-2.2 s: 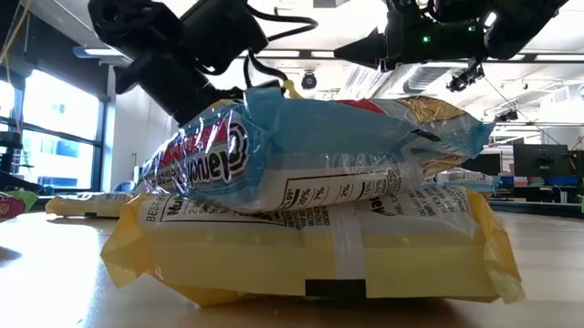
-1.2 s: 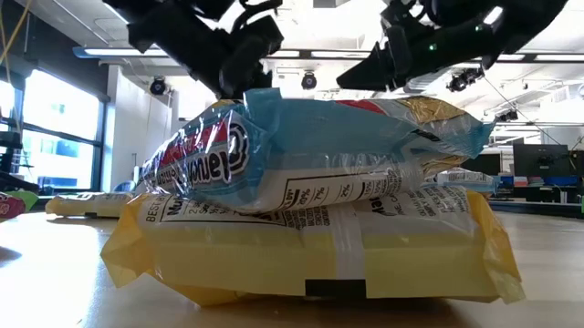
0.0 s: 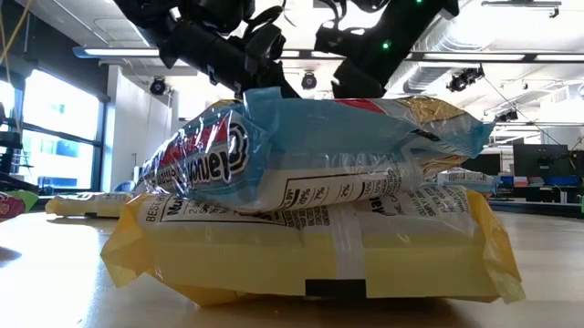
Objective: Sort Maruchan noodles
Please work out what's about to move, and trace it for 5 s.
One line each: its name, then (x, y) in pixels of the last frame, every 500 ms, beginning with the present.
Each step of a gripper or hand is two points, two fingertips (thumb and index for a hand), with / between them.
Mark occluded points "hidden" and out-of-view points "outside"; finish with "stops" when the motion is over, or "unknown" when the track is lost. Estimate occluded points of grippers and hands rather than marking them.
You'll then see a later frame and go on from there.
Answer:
yellow Maruchan ramen packet: hidden hidden (319, 105) (306, 83) (283, 47) (259, 20) (246, 14) (243, 13) (244, 14) (245, 34) (245, 51)
robot's left gripper: (309, 113)/(309, 113) (308, 114)/(309, 113) (266, 96)/(266, 93) (225, 64)/(224, 62) (223, 58)/(218, 48) (216, 35)/(208, 22) (215, 28)/(207, 15) (214, 22)/(204, 2) (213, 16)/(204, 1) (213, 25)/(211, 22) (216, 43)/(216, 42)
robot's right gripper: (323, 135)/(329, 129) (323, 136)/(324, 134) (324, 117)/(325, 116) (291, 61)/(292, 64) (276, 27)/(278, 31) outside/(263, 1) outside/(250, 2) outside/(250, 1) outside/(250, 4) (280, 42)/(289, 50) outside/(278, 16)

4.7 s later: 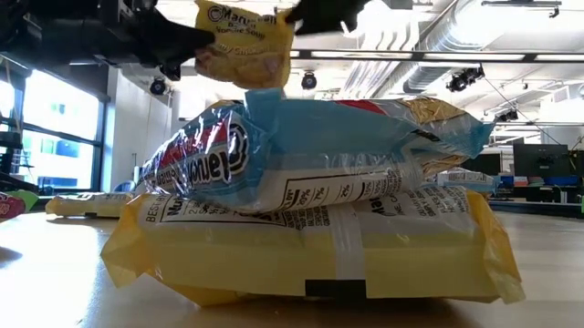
yellow Maruchan ramen packet: (245, 46) (246, 54) (247, 57) (251, 59) (264, 62) hidden hidden hidden hidden hidden hidden
black handheld device: hidden hidden hidden hidden hidden hidden hidden hidden (452, 0) (449, 20) (451, 33)
human hand: outside outside outside outside outside outside outside outside (479, 0)/(484, 18) (483, 22)/(487, 72) (473, 45)/(479, 108)
robot's left gripper: (215, 39)/(214, 39) (217, 46)/(217, 46) (218, 47)/(218, 47) (219, 52)/(219, 52) (220, 76)/(220, 71) (218, 75)/(218, 75) stops
robot's right gripper: (286, 18)/(294, 30) (259, 14)/(263, 31) (244, 50)/(247, 64) (245, 56)/(246, 62) (275, 71)/(275, 73) (300, 138)/(300, 139) (294, 156)/(295, 157) (290, 149)/(291, 150) (292, 158)/(293, 159) (295, 175)/(296, 176) (295, 180)/(297, 180)

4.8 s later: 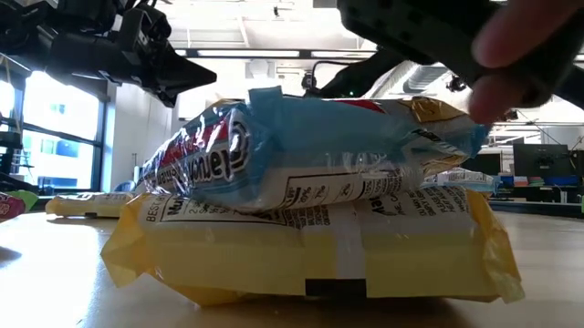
blue Maruchan beef ramen packet: (312, 150) (307, 152) (307, 152) (307, 152) (307, 152) (307, 152) (307, 152) (307, 152) (306, 152) (292, 152) (268, 158)
yellow Maruchan ramen packet: (312, 244) (312, 244) (312, 244) (312, 244) (312, 244) (312, 244) (312, 244) (312, 244) (312, 244) (300, 237) (282, 227)
black handheld device: (452, 38) (449, 25) hidden hidden hidden hidden hidden hidden hidden hidden hidden
human hand: (484, 55)/(482, 113) (458, 31)/(474, 99) outside outside outside outside outside outside outside outside outside
robot's left gripper: (217, 77)/(217, 77) (217, 78)/(217, 78) (217, 79)/(217, 79) (217, 72)/(217, 72) (216, 69)/(216, 69) (219, 90)/(219, 90) (234, 107)/(233, 105) (235, 125)/(233, 122) (222, 129)/(221, 126) (210, 123)/(209, 120) (203, 102)/(202, 101)
robot's right gripper: (296, 179)/(298, 180) (297, 181)/(300, 180) (294, 154)/(297, 155) (319, 130)/(320, 131) (323, 146)/(323, 146) (357, 121)/(357, 121) (368, 99)/(368, 99) (358, 105)/(357, 109) (321, 104)/(324, 144) (287, 138)/(298, 163) (278, 152)/(279, 153)

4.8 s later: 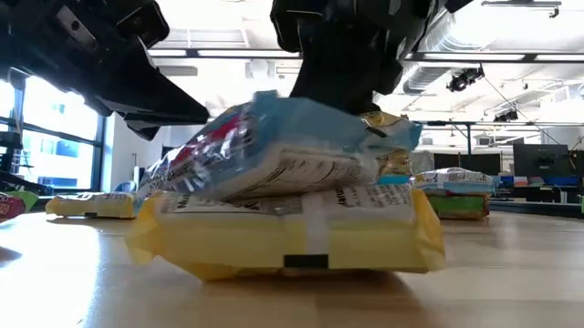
blue Maruchan beef ramen packet: (278, 151) (254, 168) (254, 169) (254, 170) (266, 171) (281, 171) (270, 174) (273, 175) (300, 172) (308, 171) (308, 171)
yellow Maruchan ramen packet: (287, 231) (274, 220) (272, 220) (270, 220) (288, 221) (310, 223) (311, 223) (324, 224) (346, 225) stops
robot's left gripper: (205, 117)/(203, 115) (193, 104)/(193, 104) (186, 111)/(185, 108) (211, 152)/(207, 138) (237, 184)/(233, 171) (251, 152)/(251, 150) (201, 192)/(199, 169) (219, 190)/(220, 162) (258, 146)/(258, 145) (265, 141)/(265, 140) (258, 164)/(258, 141)
robot's right gripper: (283, 148)/(288, 158) (260, 148)/(260, 148) (250, 139)/(250, 139) (293, 132)/(293, 139) (312, 136)/(311, 143) (324, 121)/(323, 127) (327, 121)/(326, 127) (328, 116)/(326, 121) (322, 104)/(320, 114) (320, 143)/(320, 172) (315, 131)/(313, 164)

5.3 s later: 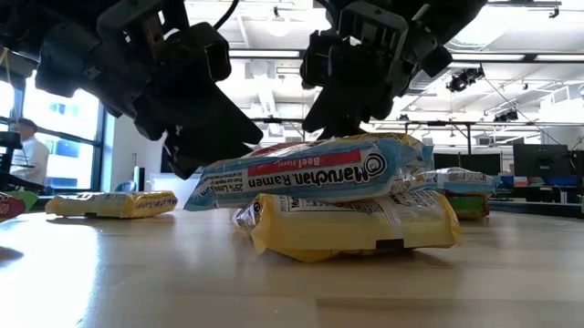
blue Maruchan beef ramen packet: (308, 171) (321, 170) (335, 168) (327, 166) (317, 168) (316, 169) (317, 169) (336, 159) (360, 145) (370, 140) (370, 141)
yellow Maruchan ramen packet: (347, 225) (362, 226) (369, 227) (372, 227) (372, 227) (372, 227) (372, 227) (371, 226) (369, 224) (357, 223) (339, 223)
robot's left gripper: (259, 164)/(259, 142) (279, 173)/(280, 159) (283, 157)/(283, 157) (299, 108)/(299, 108) (294, 82)/(294, 82) (164, 160)/(148, 157) (223, 191)/(204, 204) (244, 179)/(244, 180) (271, 112)/(271, 112) (287, 87)/(287, 87) (292, 81)/(292, 81)
robot's right gripper: (307, 129)/(306, 160) (307, 126)/(307, 159) (337, 128)/(333, 167) (328, 115)/(325, 157) (321, 110)/(315, 144) (321, 139)/(316, 157) (308, 130)/(305, 148) (311, 127)/(305, 144) (316, 91)/(300, 123) (346, 100)/(317, 145) (363, 99)/(328, 151)

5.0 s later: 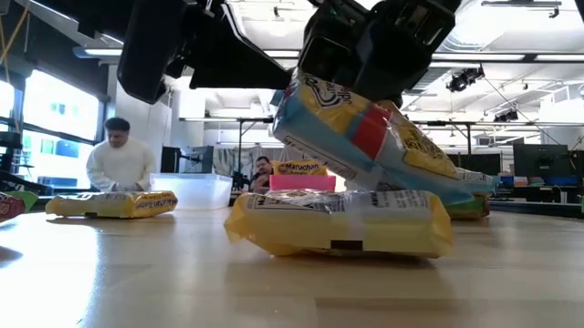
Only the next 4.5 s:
blue Maruchan beef ramen packet: (370, 141) (349, 137) (318, 116) (299, 76) (299, 55) (308, 69) (306, 66) (299, 63) (284, 52) (277, 57)
yellow Maruchan ramen packet: (339, 223) (318, 224) (292, 220) stops
robot's left gripper: (292, 81)/(292, 81) (291, 80)/(291, 80) (238, 20)/(238, 19) (206, 15)/(206, 13) (223, 2)/outside (245, 25)/(241, 7) (268, 38)/(265, 22) (281, 45)/(282, 29) (282, 51)/(282, 35) (280, 49)/(280, 43)
robot's right gripper: (363, 99)/(328, 151) (342, 106)/(327, 130) (328, 75)/(316, 94) (307, 23)/(302, 33) (315, 37)/(314, 44) (319, 58)/(319, 64) (316, 51)/(316, 57) (307, 45)/(306, 52) (294, 33)/(293, 40) (290, 50)/(289, 57)

